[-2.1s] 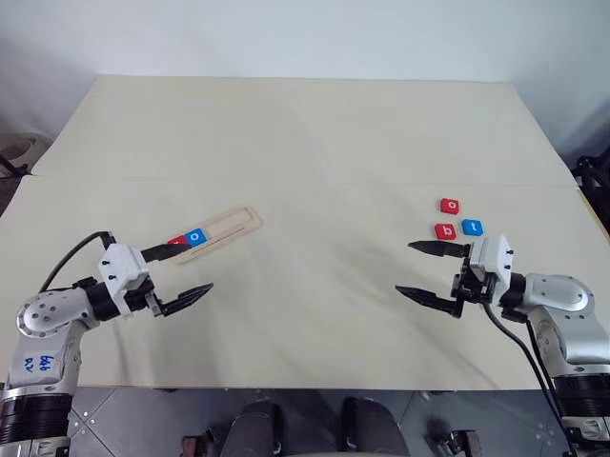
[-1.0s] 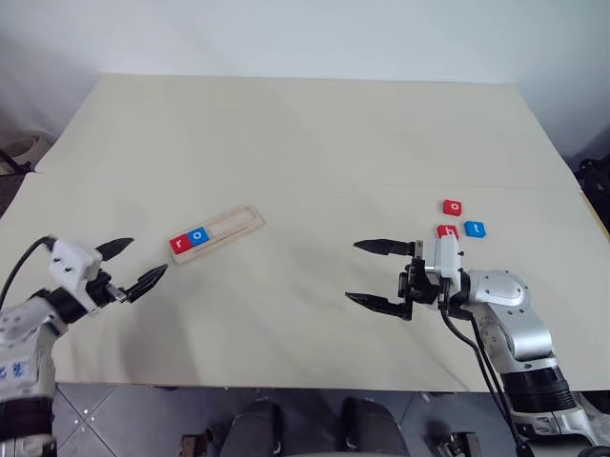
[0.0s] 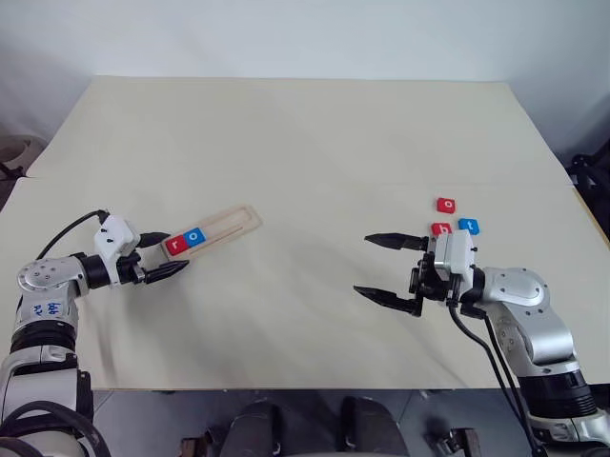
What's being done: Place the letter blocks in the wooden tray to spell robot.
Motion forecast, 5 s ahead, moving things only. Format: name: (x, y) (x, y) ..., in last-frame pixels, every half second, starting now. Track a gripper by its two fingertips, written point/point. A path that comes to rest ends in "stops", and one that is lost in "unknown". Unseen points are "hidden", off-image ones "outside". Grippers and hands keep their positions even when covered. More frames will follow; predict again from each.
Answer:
wooden tray: (212, 234) (265, 254) (324, 272) (330, 271) (331, 271) (326, 271) stops
red letter r block: (176, 245) (226, 257) (287, 265) (293, 265) (294, 265) (289, 265) stops
blue letter o block: (193, 237) (245, 254) (306, 267) (312, 266) (313, 267) (308, 267) stops
red letter o block: (445, 205) (454, 208) (454, 208) (457, 209) (457, 209) (451, 207) stops
blue letter t block: (468, 226) (477, 229) (476, 230) (479, 231) (479, 231) (474, 228) (471, 227) (472, 228) hidden hidden hidden
left gripper: (172, 234)/(190, 261) (225, 245)/(234, 277) (289, 252)/(290, 286) (294, 250)/(296, 286) (261, 245)/(270, 284) (241, 244)/(254, 285) (245, 241)/(259, 283) (248, 236)/(265, 278) stops
right gripper: (363, 238)/(353, 287) (397, 253)/(384, 300) (452, 284)/(430, 326) (466, 286)/(439, 325) (511, 290)/(472, 317) (523, 257)/(479, 273) (499, 227)/(458, 240) (475, 220)/(437, 231) (455, 225)/(420, 229) (449, 229)/(427, 232) (442, 233)/(406, 238)

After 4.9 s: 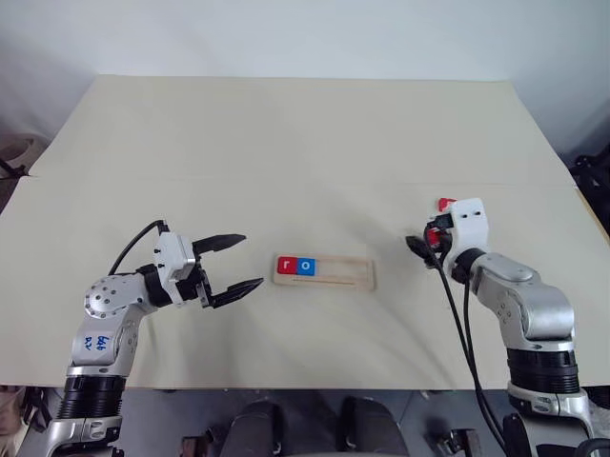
red letter b block: (435, 237) (424, 241) (421, 242) (425, 253) (428, 272) (425, 281) (400, 270) (374, 259) (340, 262) (329, 262) (326, 267)
left gripper: (247, 236)/(264, 279) (245, 238)/(262, 280) (246, 235)/(263, 278) (251, 237)/(266, 281) (260, 243)/(271, 288) (265, 248)/(274, 296) (263, 247)/(273, 295) (261, 246)/(272, 294) (252, 245)/(266, 291) (247, 248)/(263, 292) (247, 247)/(264, 291)
right gripper: (442, 233)/(406, 238) (440, 234)/(407, 239) (433, 239)/(411, 244) (441, 243)/(418, 251) (456, 248)/(424, 262) (450, 245)/(423, 274) (415, 245)/(398, 271) (380, 244)/(372, 267) (339, 252)/(337, 272) (328, 251)/(325, 273) (326, 249)/(323, 283)

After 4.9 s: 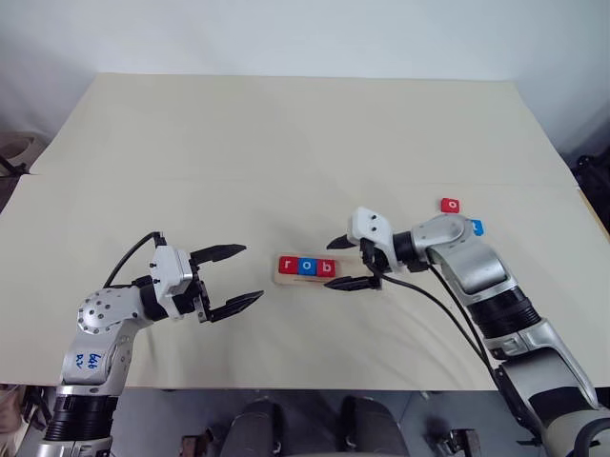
left gripper: (247, 248)/(264, 291) (247, 244)/(265, 288) (248, 241)/(266, 285) (253, 240)/(269, 284) (266, 236)/(279, 278) (270, 234)/(283, 276) (268, 233)/(284, 276) (270, 231)/(286, 275) (271, 230)/(287, 274) (274, 229)/(289, 273) (273, 234)/(287, 277)
right gripper: (326, 248)/(323, 285) (327, 256)/(324, 279) (329, 264)/(326, 273) (382, 260)/(379, 267) (511, 293)/(474, 305) (527, 279)/(482, 289) (496, 234)/(455, 243) (474, 208)/(437, 214) (459, 201)/(434, 202) (453, 207)/(431, 208) (438, 235)/(418, 246)

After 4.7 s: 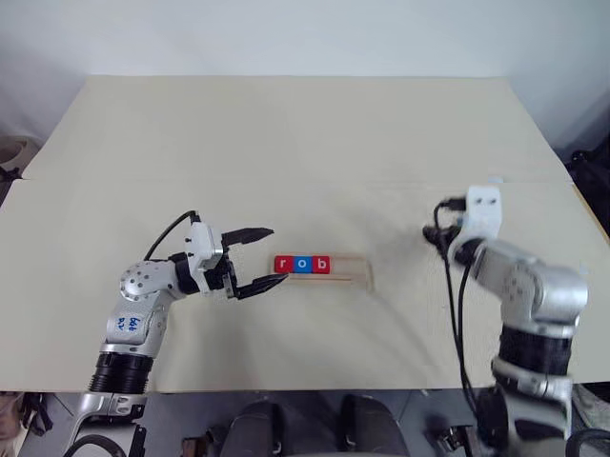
red letter o block: hidden hidden (410, 271) (385, 266) (359, 262) (344, 262) stops
left gripper: (274, 231)/(289, 275) (271, 235)/(285, 278) (269, 238)/(282, 281) (268, 240)/(281, 284) (267, 242)/(280, 286) (266, 242)/(279, 288) (265, 244)/(278, 288) (267, 242)/(280, 288) (268, 241)/(280, 288) (269, 238)/(281, 283) (270, 233)/(283, 276)
right gripper: (443, 228)/(423, 229) (435, 239)/(415, 257) (422, 247)/(404, 279) (391, 248)/(379, 276) (360, 249)/(355, 272) (340, 250)/(339, 274) (343, 246)/(342, 282) (358, 256)/(357, 271) (352, 259)/(352, 263) (400, 263)/(387, 271) (483, 270)/(450, 285)

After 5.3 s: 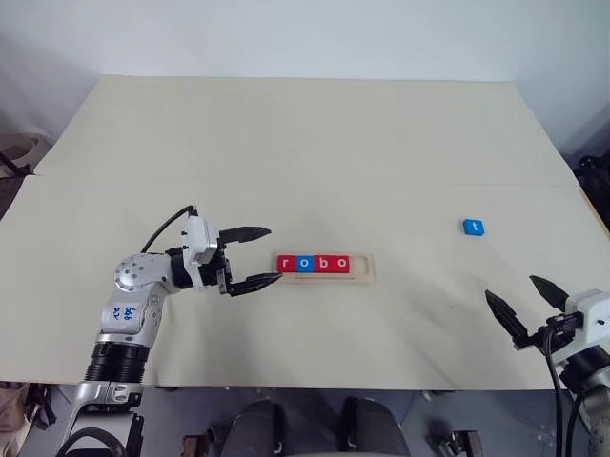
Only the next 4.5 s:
blue letter t block: (474, 228) (473, 227) (473, 227) (473, 226) (470, 224) (432, 269) (426, 272) (426, 275) (393, 263) (365, 259)
left gripper: (272, 230)/(283, 274) (273, 233)/(285, 277) (274, 236)/(286, 280) (274, 238)/(288, 282) stops
right gripper: (529, 276)/(485, 289) (516, 257)/(475, 267) (502, 239)/(465, 244) (482, 224)/(461, 226) (479, 223)/(460, 227) (441, 269)/(421, 272) (436, 257)/(421, 281) (426, 256)/(421, 288) (392, 253)/(390, 275) (364, 251)/(363, 270)

